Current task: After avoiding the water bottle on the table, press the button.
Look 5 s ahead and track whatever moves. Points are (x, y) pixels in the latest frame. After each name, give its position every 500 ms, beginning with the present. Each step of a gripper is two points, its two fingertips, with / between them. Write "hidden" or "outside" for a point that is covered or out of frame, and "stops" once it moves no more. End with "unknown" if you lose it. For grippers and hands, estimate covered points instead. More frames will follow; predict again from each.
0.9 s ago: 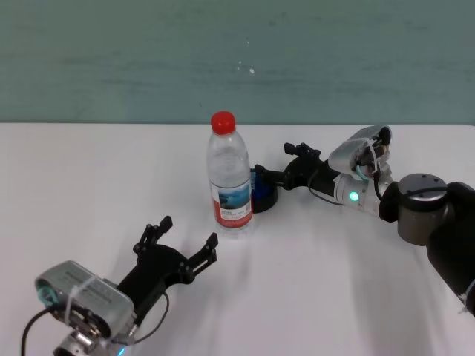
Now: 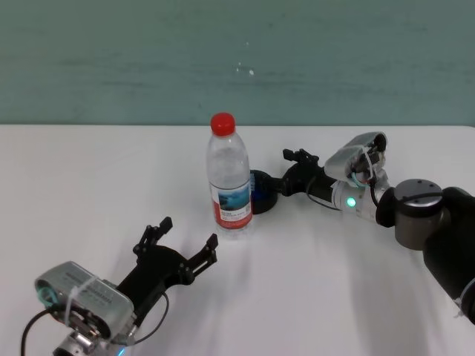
right gripper: (257, 176)/(286, 153) (264, 158)/(294, 135) (289, 151)/(321, 128) (318, 146)/(353, 123) (345, 145)/(382, 122) (353, 164)/(395, 141) (337, 185)/(379, 163) (309, 210)/(349, 185) (286, 225)/(327, 198) (281, 226)/(324, 198) (286, 228)/(328, 201)

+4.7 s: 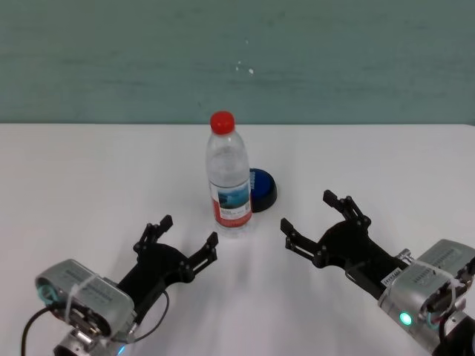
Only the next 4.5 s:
right gripper: (284, 222)/(327, 194) (287, 231)/(328, 205) (289, 240)/(329, 215) (300, 235)/(340, 212) (311, 230)/(352, 210) (314, 231)/(355, 212) stops

